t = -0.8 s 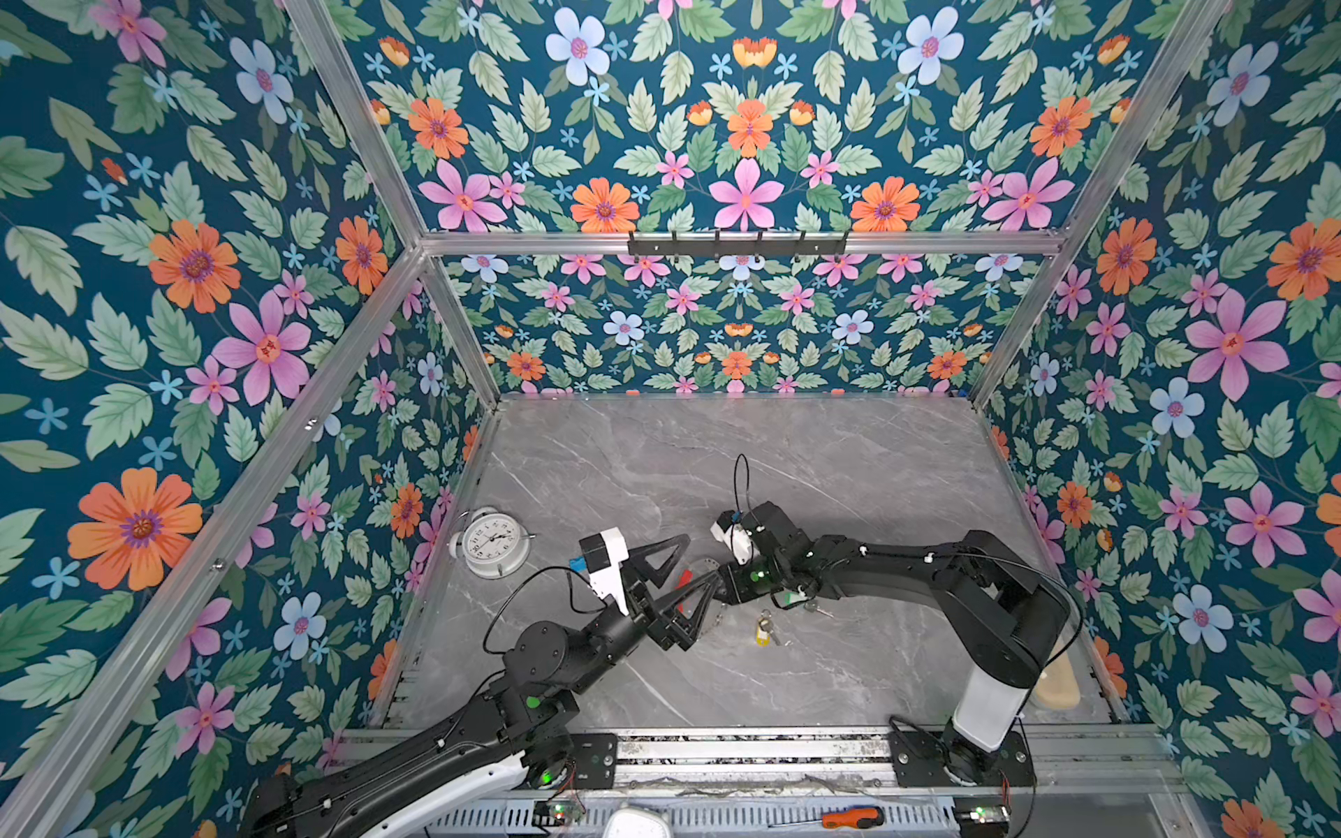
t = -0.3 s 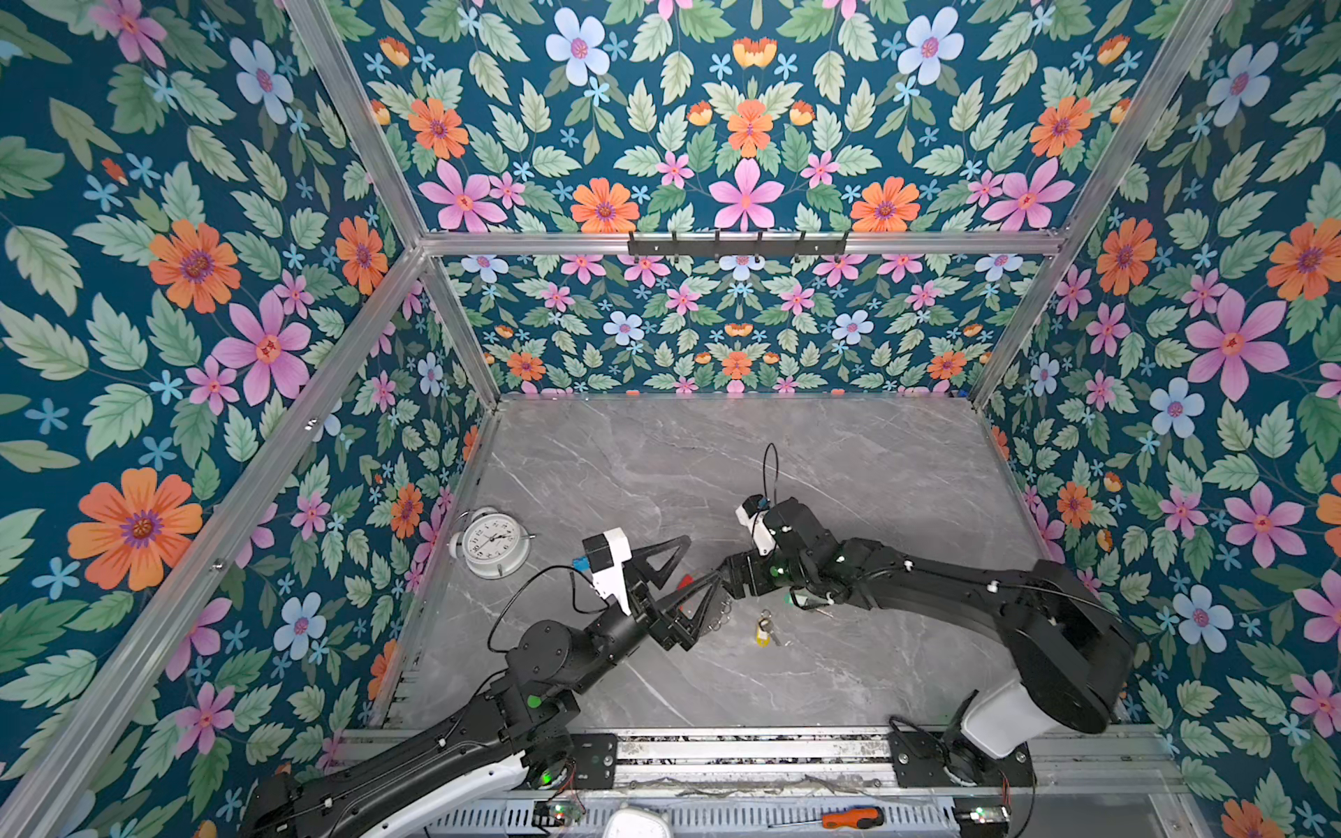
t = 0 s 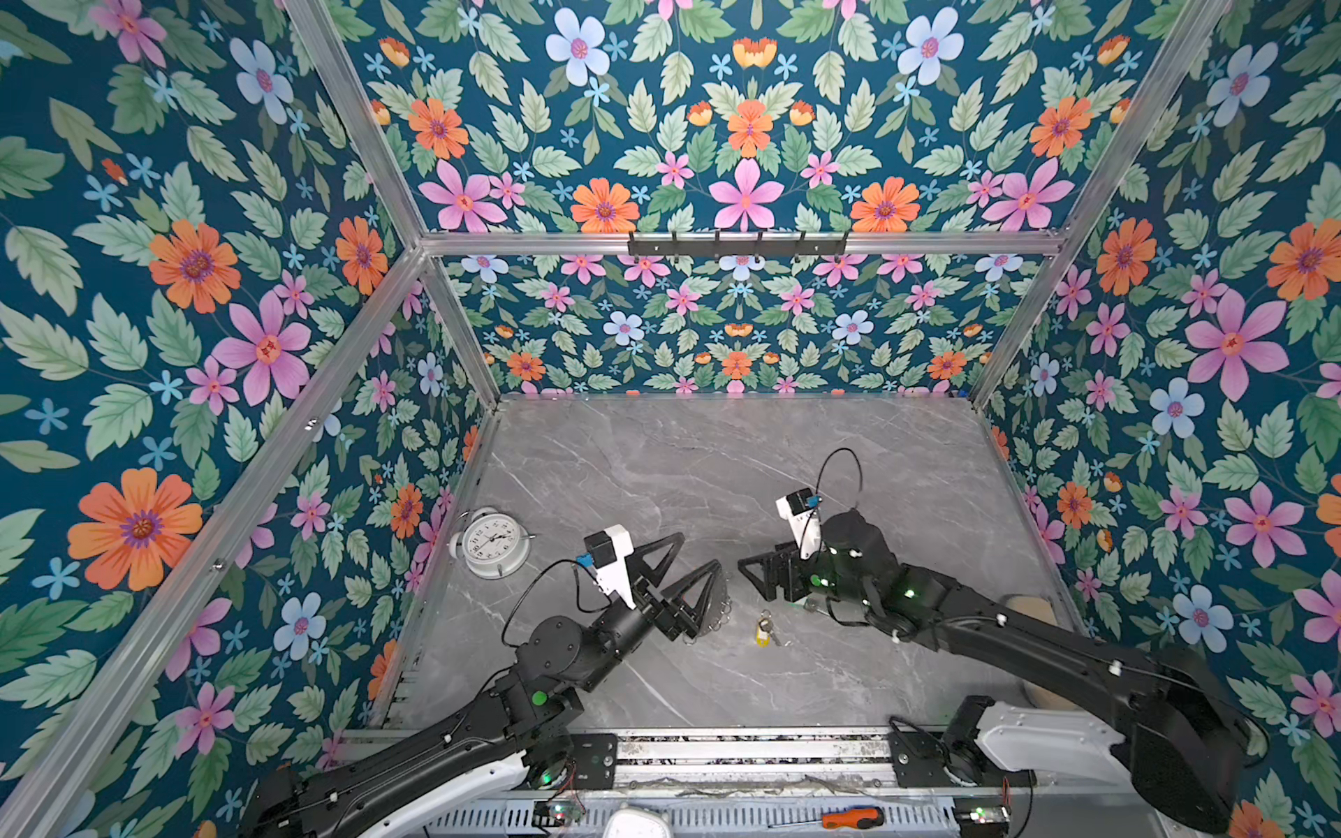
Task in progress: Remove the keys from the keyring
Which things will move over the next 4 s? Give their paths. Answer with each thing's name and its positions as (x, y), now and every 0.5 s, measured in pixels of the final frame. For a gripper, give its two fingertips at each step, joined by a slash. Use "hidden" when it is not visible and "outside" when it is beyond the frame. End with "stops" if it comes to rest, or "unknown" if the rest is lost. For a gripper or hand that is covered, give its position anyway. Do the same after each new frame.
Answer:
robot's left gripper: (685, 537)/(719, 563) (626, 514)/(677, 510) (525, 510)/(579, 490) (515, 528)/(566, 515) (517, 512)/(567, 501) stops
robot's right gripper: (741, 564)/(777, 550) (790, 570)/(826, 551) (806, 562)/(849, 553) (816, 560)/(862, 552) (815, 544)/(866, 536) (919, 504)/(972, 523) (900, 515)/(952, 524) stops

